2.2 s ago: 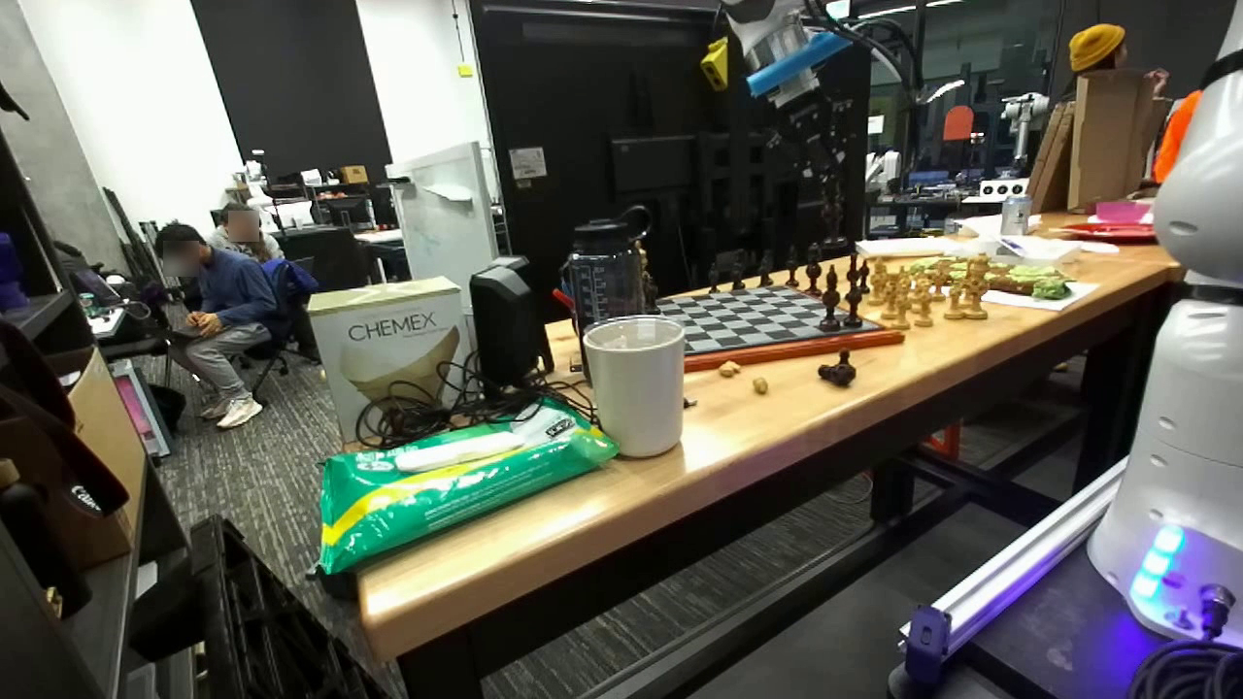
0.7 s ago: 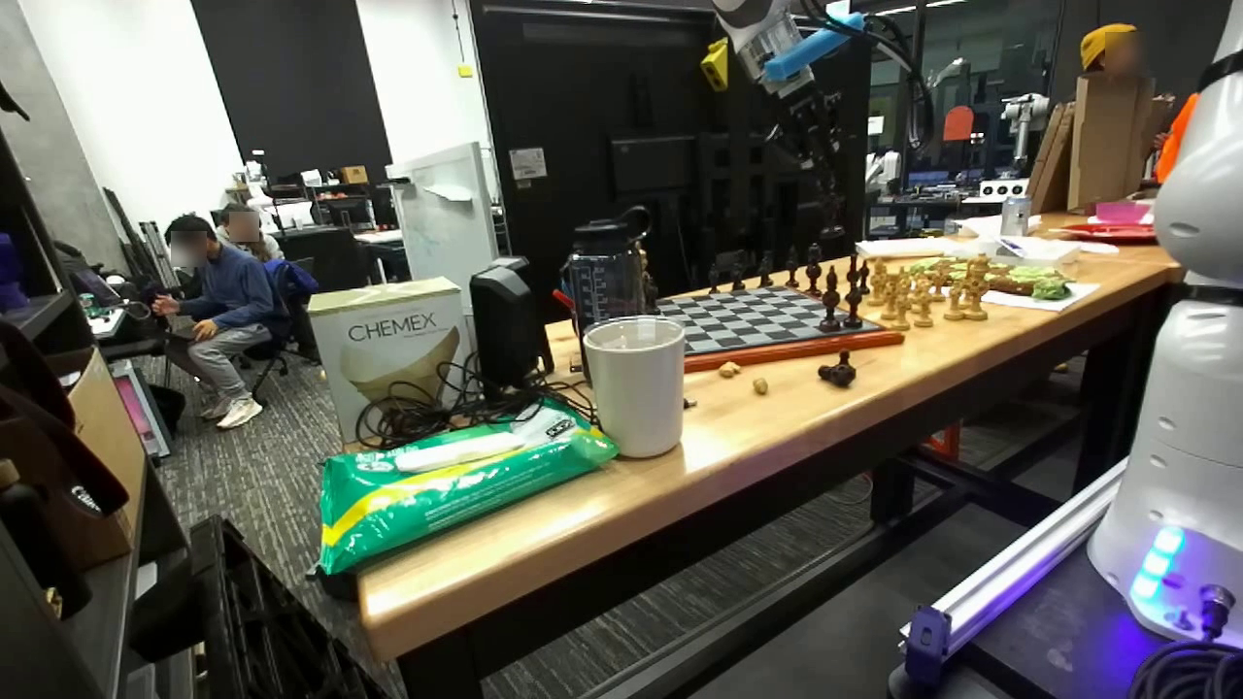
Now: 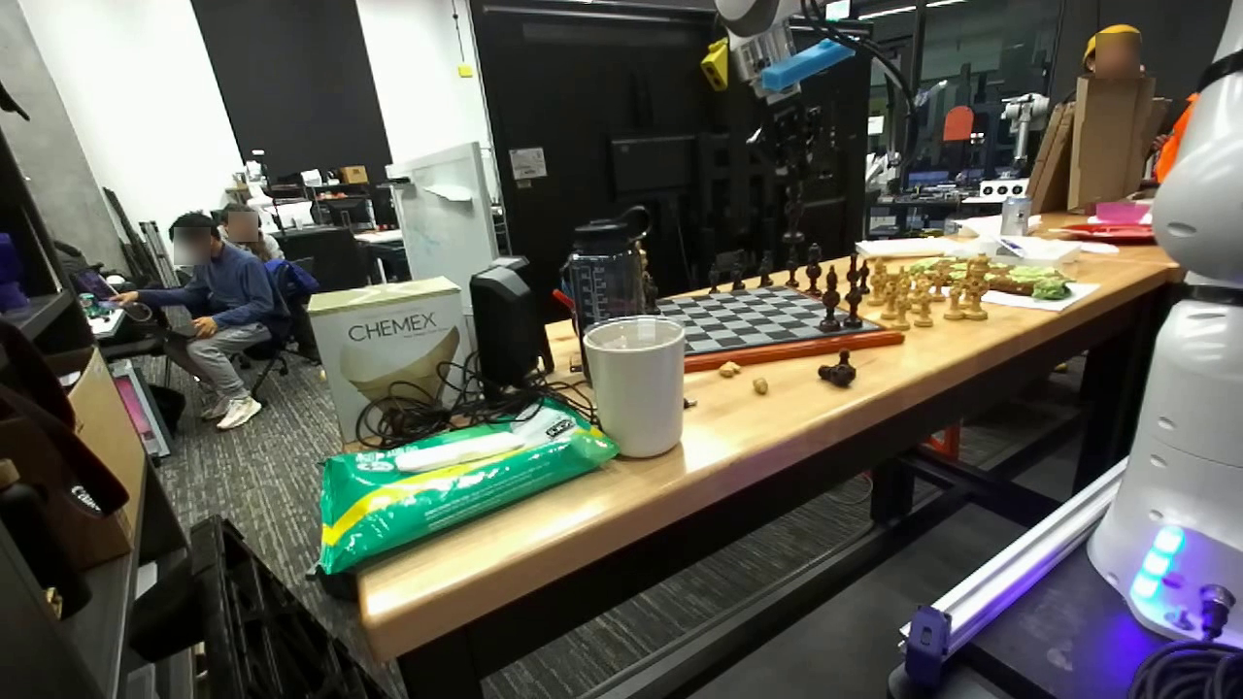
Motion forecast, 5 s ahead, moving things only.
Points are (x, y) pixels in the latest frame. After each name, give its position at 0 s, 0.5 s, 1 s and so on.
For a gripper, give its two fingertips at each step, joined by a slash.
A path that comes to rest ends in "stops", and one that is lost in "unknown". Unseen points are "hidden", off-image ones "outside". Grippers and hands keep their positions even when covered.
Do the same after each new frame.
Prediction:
black chess piece: (792, 219) (789, 236) (787, 240) (794, 236) (803, 231) (816, 225) (812, 225) (803, 230) (795, 240) (787, 250) (787, 254)
robot gripper: (787, 198)/(798, 196) (783, 214)/(795, 213) (782, 219)/(793, 217) (788, 215)/(799, 213) (797, 209)/(809, 207) (810, 203)/(821, 201) (806, 203)/(818, 201) (798, 209)/(809, 207) (789, 219)/(801, 217) (781, 228)/(793, 227) (781, 233)/(792, 231)

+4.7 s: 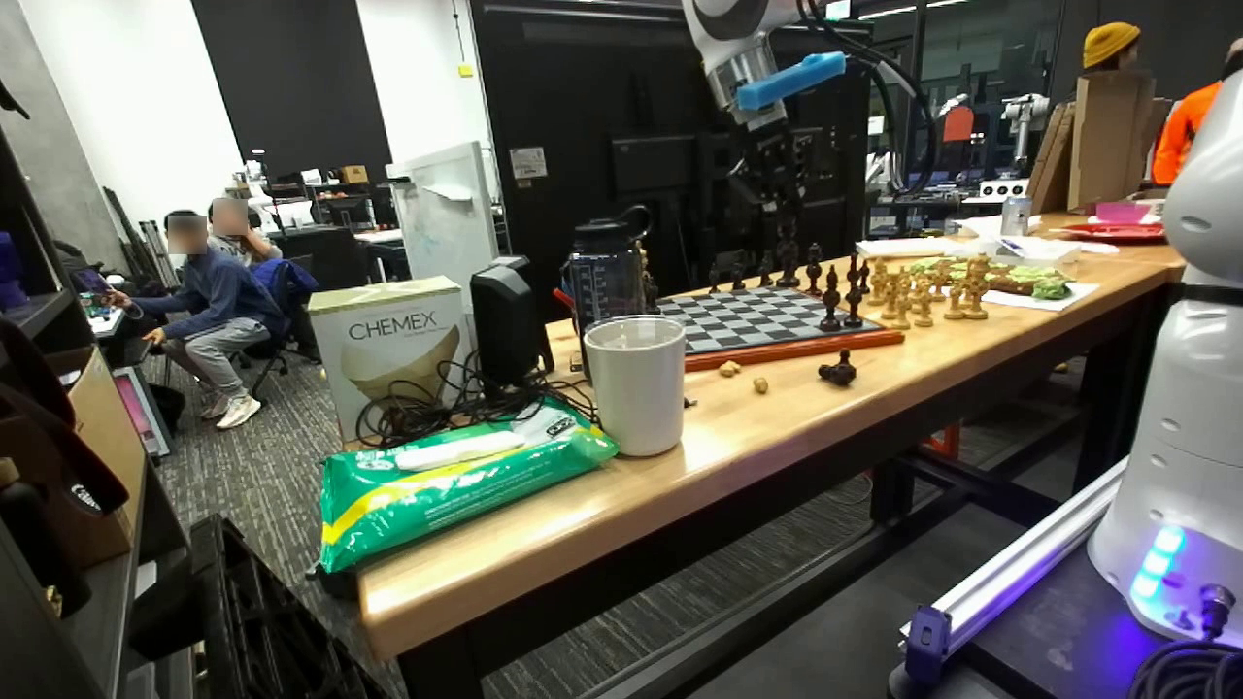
black chess piece: (787, 252) (787, 259) (790, 267) (792, 274) (792, 276) (792, 276) (792, 276) (792, 282) (796, 288) (801, 294) (805, 297)
robot gripper: (781, 231)/(792, 229) (782, 236)/(793, 234) (784, 244)/(795, 242) (786, 251)/(798, 249) (787, 252)/(798, 250) (787, 252)/(798, 250) (787, 252)/(798, 250) (787, 259)/(798, 257) (790, 265)/(802, 263) (795, 271)/(807, 269) (800, 274)/(811, 272)

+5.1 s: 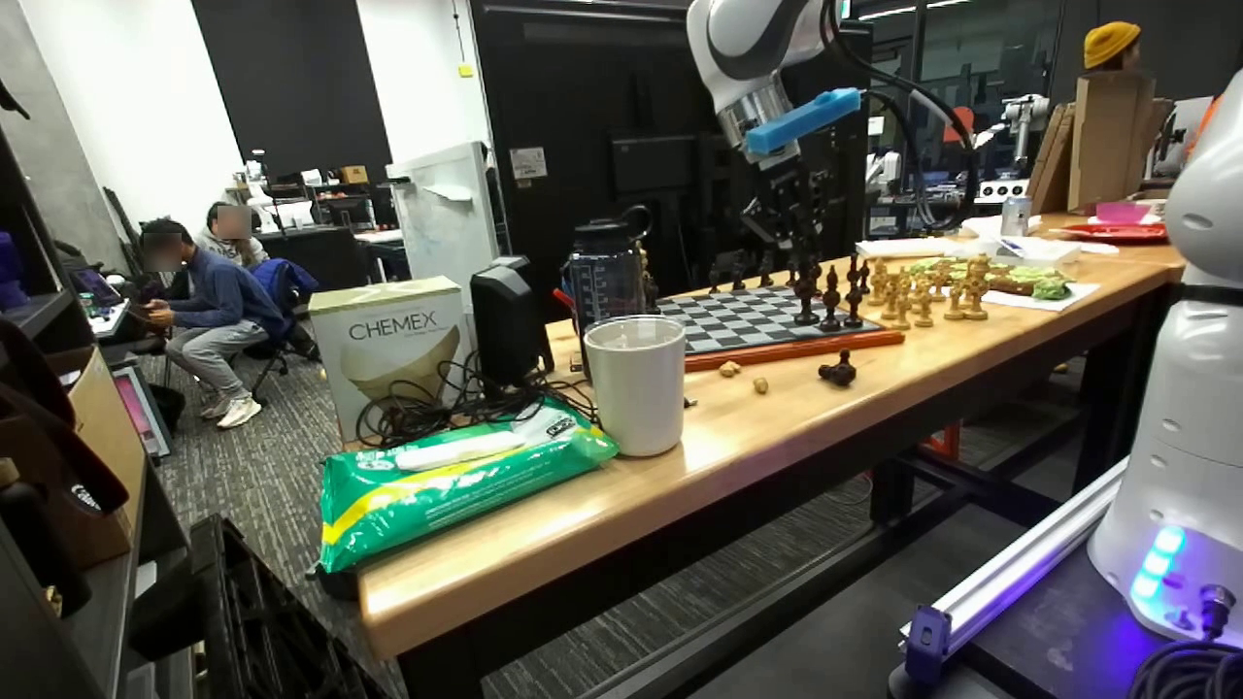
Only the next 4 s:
robot gripper: (800, 274)/(812, 272) (802, 276)/(814, 274) (804, 278)/(816, 276) (805, 281)/(817, 279) (797, 280)/(826, 274) (780, 266)/(837, 254) (763, 228)/(835, 213) (752, 188)/(831, 174) (748, 169)/(831, 161)

